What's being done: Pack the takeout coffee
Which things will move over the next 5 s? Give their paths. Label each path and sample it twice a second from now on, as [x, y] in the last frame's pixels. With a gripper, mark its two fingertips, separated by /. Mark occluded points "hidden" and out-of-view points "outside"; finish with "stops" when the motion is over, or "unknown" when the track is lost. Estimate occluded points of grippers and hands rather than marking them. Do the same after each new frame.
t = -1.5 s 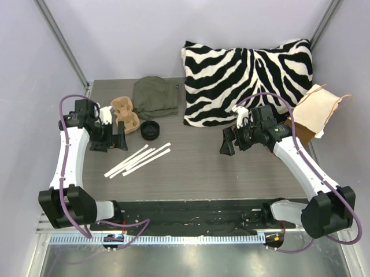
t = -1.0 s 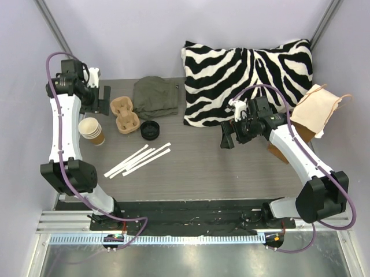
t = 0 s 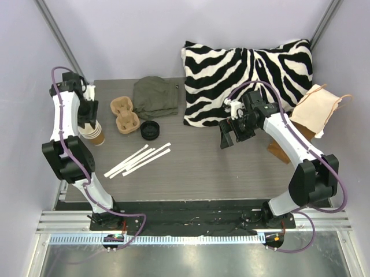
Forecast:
stack of brown paper cups: [92, 132] [92, 132] [92, 132] [92, 132] [91, 135] [92, 131] [94, 131] [94, 128] [101, 139] [100, 134] [102, 139]
single brown paper cup: [91, 129] [91, 129] [91, 129] [90, 130] [90, 132] [90, 129] [91, 129] [91, 125] [98, 136] [97, 131] [99, 137]
robot's left gripper: [86, 127]/[95, 127] [89, 130]/[97, 130] [94, 131]/[99, 131] [94, 130]/[98, 131] [96, 129]/[96, 129] [92, 124]/[92, 124] [93, 123]/[93, 123] [90, 121]/[90, 121] [97, 131]/[97, 131] [94, 129]/[95, 129] [94, 130]/[94, 130]
robot's right gripper: [222, 147]/[237, 141] [222, 149]/[237, 143] [222, 150]/[237, 144] [222, 150]/[237, 144] [222, 150]/[237, 144] [221, 150]/[236, 144] [221, 150]/[235, 144] [219, 149]/[233, 143] [218, 147]/[232, 142] [188, 120]/[199, 116] [134, 122]/[143, 127]

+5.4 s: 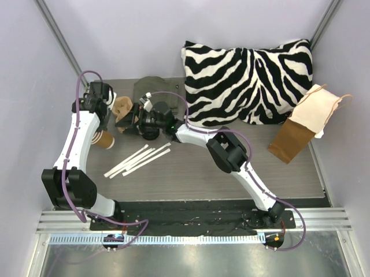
stack of brown paper cups: [102, 138] [103, 141] [102, 143] [101, 143] [97, 149] [92, 157] [91, 158] [91, 158] [90, 159] [88, 158] [93, 155]
single brown paper cup: [99, 137] [100, 139] [99, 141] [99, 141] [96, 146] [91, 154] [90, 156] [89, 156] [89, 157] [87, 156] [91, 153]
robot's left gripper: [95, 130]/[95, 130] [98, 132]/[98, 132] [100, 135]/[100, 135] [102, 135]/[102, 135] [104, 137]/[105, 137] [105, 136]/[106, 136] [92, 149]/[98, 149] [92, 153]/[97, 154] [91, 154]/[94, 155] [93, 155]/[93, 155] [99, 150]/[99, 150]
robot's right gripper: [116, 126]/[123, 133] [108, 135]/[114, 141] [104, 134]/[110, 141] [104, 136]/[109, 141] [104, 139]/[110, 144] [105, 144]/[112, 148] [103, 143]/[110, 146] [102, 143]/[109, 147] [102, 143]/[109, 147] [102, 143]/[109, 147] [100, 146]/[107, 150]

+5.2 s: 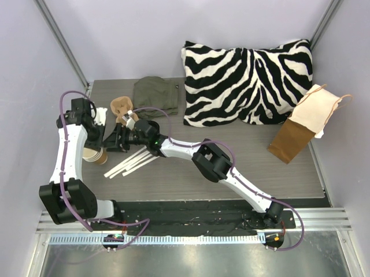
single brown paper cup: [92, 152] [90, 146] [87, 130] hidden hidden hidden [187, 153] stops
robot's left gripper: [100, 150]/[100, 150] [100, 145]/[100, 145] [89, 120]/[89, 120] [117, 110]/[117, 110] [179, 156]/[179, 156] [188, 157]/[188, 157] [189, 159]/[190, 163] [174, 119]/[187, 137] [151, 121]/[164, 137] [150, 128]/[160, 140] [152, 131]/[158, 137]
robot's right gripper: [100, 148]/[107, 151] [101, 148]/[108, 152] [95, 144]/[103, 146] [139, 96]/[147, 96] [204, 88]/[217, 87] [217, 101]/[234, 96] [217, 101]/[234, 96] [218, 99]/[236, 94] [215, 103]/[231, 96] [213, 106]/[228, 98] [212, 106]/[227, 99]

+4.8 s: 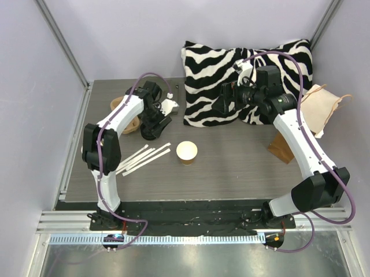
black plastic lid: [150, 129] [149, 129] [149, 129] [148, 128] [168, 110] [185, 107] [190, 113] [190, 110] [189, 106] stops
robot's left gripper: [153, 129]/[159, 137] [152, 132]/[156, 137] [153, 133]/[154, 135] [154, 131]/[154, 131] [171, 113]/[172, 114] [185, 103]/[185, 103] [189, 111]/[189, 111] [188, 106]/[188, 106] [188, 102]/[187, 102] stops
robot's right gripper: [213, 106]/[227, 99] [212, 107]/[226, 101] [211, 107]/[226, 101] [211, 107]/[225, 102] [216, 115]/[229, 102] [214, 130]/[223, 105] [209, 132]/[215, 115] [195, 112]/[200, 104] [190, 109]/[193, 105] stops

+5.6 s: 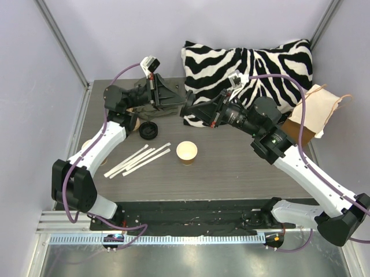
black plastic lid: [187, 104] [187, 120] [187, 136] [187, 148] [187, 149] stops
robot's left gripper: [187, 100]/[187, 100] [177, 104]/[173, 95] [142, 105]/[157, 104] [126, 125]/[145, 125] [123, 125]/[141, 123] [124, 125]/[142, 123] [125, 126]/[143, 124] [152, 136]/[159, 134] [185, 143]/[185, 143] [186, 150]/[186, 150] [185, 154]/[185, 154]
robot's right gripper: [189, 109]/[189, 108] [190, 115]/[190, 115] [191, 129]/[191, 129] [190, 152]/[190, 152] [187, 152]/[187, 152] [186, 154]/[186, 154] [185, 159]/[186, 150] [190, 132]/[193, 125] [193, 147]/[194, 147] [188, 147]/[189, 147] [189, 151]/[189, 151]

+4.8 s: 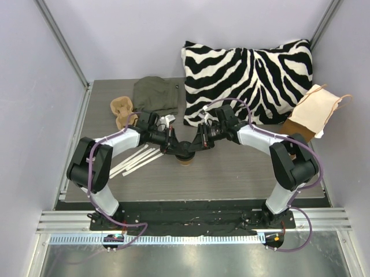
robot's left gripper: [185, 154]/[185, 154] [185, 154]/[185, 154] [183, 152]/[183, 152] [183, 152]/[183, 151] [182, 147]/[182, 147] [184, 142]/[184, 142] [184, 144]/[184, 144] [189, 150]/[189, 150] [188, 158]/[188, 157] [186, 157]/[186, 157] [179, 136]/[182, 136]
robot's right gripper: [189, 151]/[190, 151] [188, 150]/[189, 151] [189, 151]/[189, 151] [188, 150]/[189, 151] [187, 148]/[187, 148] [186, 145]/[186, 145] [186, 146]/[186, 146] [181, 146]/[181, 146] [181, 149]/[181, 149] [181, 148]/[181, 148] [182, 137]/[183, 137]

